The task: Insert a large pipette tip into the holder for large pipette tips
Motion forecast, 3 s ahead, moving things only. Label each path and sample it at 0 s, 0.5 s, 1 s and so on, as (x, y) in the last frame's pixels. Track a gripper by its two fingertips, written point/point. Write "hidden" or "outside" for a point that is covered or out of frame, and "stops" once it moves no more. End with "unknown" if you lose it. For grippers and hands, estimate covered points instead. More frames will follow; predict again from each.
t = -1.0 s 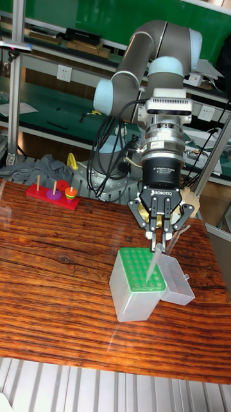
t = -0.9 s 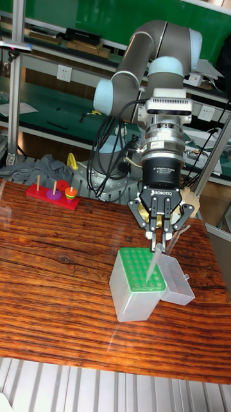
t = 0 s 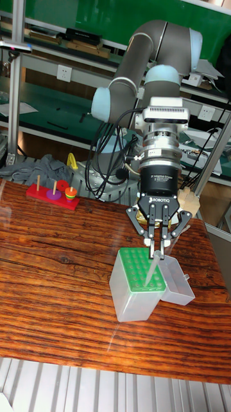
large translucent pipette tip: (152, 269) (147, 275) (143, 282) (138, 290) (137, 292) stops
black two-finger gripper: (151, 258)/(162, 259) (146, 264)/(157, 265) (142, 263)/(159, 264) (136, 260)/(164, 260) (124, 252)/(149, 254) (109, 243)/(129, 247) (94, 238)/(112, 241)

